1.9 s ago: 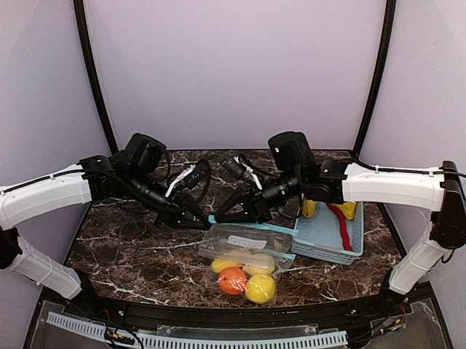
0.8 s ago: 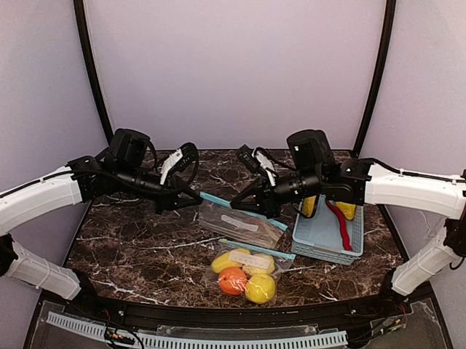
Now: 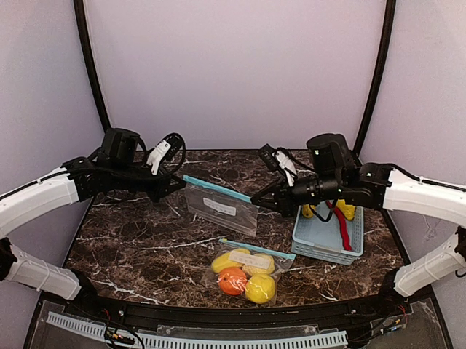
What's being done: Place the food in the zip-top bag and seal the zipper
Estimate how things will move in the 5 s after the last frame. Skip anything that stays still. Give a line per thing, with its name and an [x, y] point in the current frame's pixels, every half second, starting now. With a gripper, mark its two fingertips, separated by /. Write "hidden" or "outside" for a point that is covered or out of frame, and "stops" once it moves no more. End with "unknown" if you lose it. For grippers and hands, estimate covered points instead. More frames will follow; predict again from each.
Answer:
clear zip-top bag with blue zipper: [221, 205] [227, 212] [228, 226] [226, 226] [226, 225] [227, 223] [228, 220] [226, 200] [223, 189] stops
left gripper: [186, 182]/[186, 185] [186, 184]/[185, 187] [189, 188]/[187, 192] [190, 188]/[188, 192] [172, 167]/[171, 171] [171, 167]/[170, 170] [171, 167]/[170, 170] [180, 168]/[179, 172] [203, 166]/[202, 171] [217, 174]/[216, 178] [217, 174]/[217, 179]
right gripper: [251, 198]/[252, 202] [255, 202]/[257, 206] [251, 210]/[256, 215] [236, 217]/[255, 224] [220, 227]/[236, 231] [223, 226]/[238, 232] [226, 225]/[240, 232] [228, 197]/[234, 202] [225, 186]/[227, 190] stops

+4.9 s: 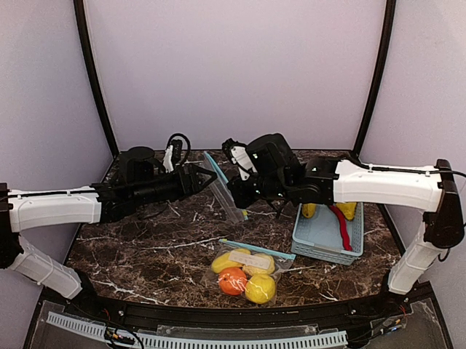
clear zip-top bag with blue zipper: [224, 188] [226, 188] [228, 189] [227, 192] [225, 197] [226, 198] [221, 190] [211, 194] [203, 196] [201, 194] [200, 194]
left gripper: [217, 174]/[216, 178] [218, 175]/[218, 180] [220, 177]/[219, 182] [217, 180]/[216, 184] [217, 182]/[217, 185] [217, 185]/[217, 188] [207, 187]/[206, 190] [204, 186]/[203, 189] [201, 182]/[201, 186] [198, 180]/[198, 184] [197, 180]/[197, 184]
right gripper: [226, 185]/[229, 188] [226, 186]/[229, 190] [226, 188]/[229, 192] [225, 191]/[227, 195] [220, 192]/[222, 196] [222, 187]/[225, 191] [232, 181]/[234, 185] [228, 187]/[239, 196] [256, 183]/[270, 192] [299, 180]/[311, 186] [307, 193]/[320, 197]

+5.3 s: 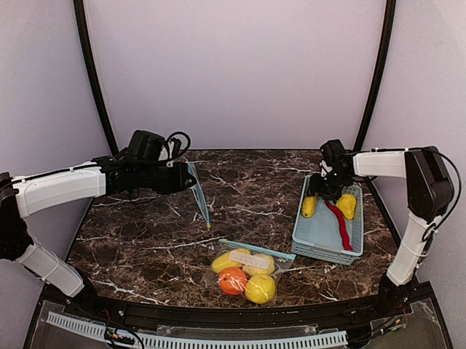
clear zip-top bag with blue zipper: [199, 193] [199, 193] [204, 194] [217, 194] [231, 194] [232, 197] [226, 202] [221, 204] [215, 205] [207, 200] [220, 202]
yellow corn cob: [309, 203] [313, 204] [308, 185] [281, 164] [236, 173] [222, 185] [227, 181] [227, 184] [227, 188] [234, 210] [268, 203]
left gripper: [197, 180]/[197, 183] [197, 180]/[197, 183] [201, 179]/[201, 183] [213, 178]/[213, 181] [225, 176]/[225, 179] [227, 176]/[227, 179] [225, 179]/[225, 182] [220, 181]/[220, 184] [216, 180]/[216, 182] [217, 172]/[216, 174] [215, 180]/[215, 183]
right gripper: [307, 193]/[320, 197] [307, 198]/[321, 202] [300, 177]/[313, 182] [272, 156]/[283, 161] [226, 167]/[238, 167] [211, 182]/[224, 179] [216, 179]/[229, 178] [216, 180]/[229, 179] [217, 182]/[229, 183] [225, 201]/[236, 210] [259, 195]/[272, 202]

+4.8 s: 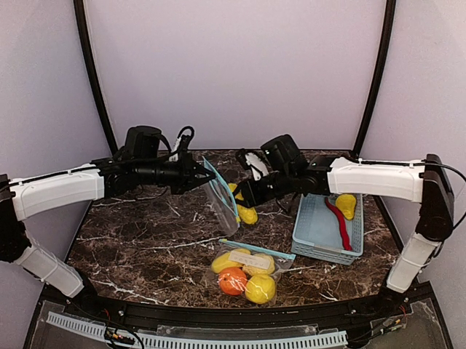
clear zip-top bag with blue zipper: [222, 199] [215, 208] [216, 209] [220, 197] [221, 197] [219, 202] [218, 205] [219, 204] [221, 210] stops
yellow corn cob: [242, 204] [318, 201] [319, 227] stops
left gripper: [216, 174]/[216, 177] [213, 190]/[213, 193] [214, 192]/[213, 195] [216, 181]/[215, 183] [217, 180]/[216, 183] [205, 195]/[204, 198] [199, 202]/[198, 206] [203, 195]/[201, 200] [207, 194]/[205, 199] [205, 192]/[202, 197] [202, 194]/[199, 198]
right gripper: [234, 195]/[245, 204] [309, 195]/[324, 199] [312, 208]/[332, 211] [246, 192]/[260, 202] [225, 206]/[239, 216] [231, 196]/[238, 202] [232, 193]/[235, 198] [228, 204]/[230, 208] [225, 206]/[228, 210] [223, 209]/[226, 213] [221, 212]/[225, 217]

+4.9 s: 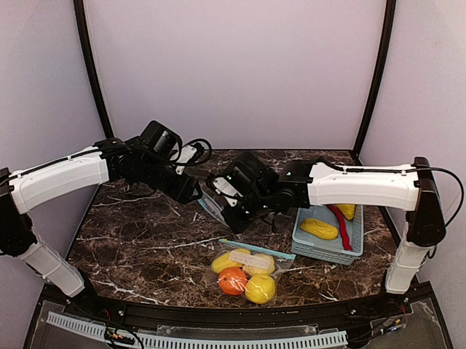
clear zip-top bag with blue zipper: [218, 211] [215, 209] [211, 210] [209, 211] [211, 213] [214, 215] [215, 215] [216, 215] [219, 216] [222, 219] [225, 216]
yellow corn cob: [319, 228] [319, 228] [319, 228] [319, 228] [317, 227] [316, 225] [320, 212] [292, 201] [251, 206] [224, 214] [224, 214]
left gripper: [202, 194]/[199, 198] [198, 193]/[196, 196] [194, 194]/[192, 198] [192, 197]/[190, 201] [193, 199]/[191, 203] [195, 201]/[193, 205] [196, 202]/[194, 205] [197, 202]/[195, 205] [200, 204]/[198, 207] [203, 207]/[201, 211] [207, 209]/[205, 212]
right gripper: [221, 212]/[224, 216] [221, 213]/[228, 222] [233, 208]/[243, 219] [263, 204]/[274, 215] [281, 218]/[293, 222] [299, 231]/[312, 230] [313, 225]/[326, 223] [289, 219]/[303, 216] [251, 225]/[266, 219] [223, 231]/[239, 224] [222, 228]/[238, 222]

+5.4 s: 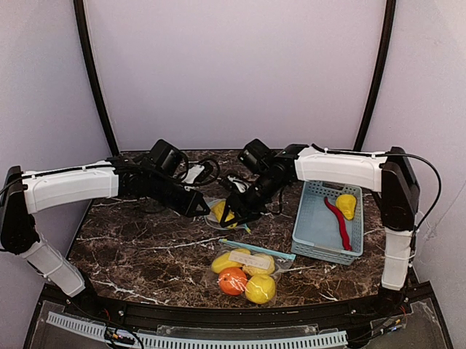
clear zip-top bag with blue zipper: [226, 214] [225, 211] [223, 210] [224, 208] [221, 201] [220, 200] [219, 202] [222, 203] [231, 212] [234, 220] [234, 220]
yellow corn cob: [224, 214] [225, 211] [227, 211] [225, 211] [222, 207] [220, 205] [220, 207] [226, 207] [238, 215] [239, 225] [239, 225]
left gripper: [210, 211]/[208, 214] [213, 213]/[212, 216] [216, 213]/[215, 216] [217, 209]/[216, 212] [212, 203]/[211, 205] [209, 201]/[208, 204] [207, 201]/[206, 204] [204, 200]/[204, 203] [205, 208]/[204, 211] [209, 217]/[209, 220] [210, 217]/[210, 220]
right gripper: [221, 225]/[237, 220] [220, 220]/[236, 217] [220, 216]/[235, 217] [220, 200]/[238, 210] [229, 196]/[239, 204] [233, 199]/[237, 203] [232, 200]/[236, 203] [235, 202]/[238, 205] [238, 209]/[241, 212] [230, 218]/[238, 220] [223, 222]/[234, 222]

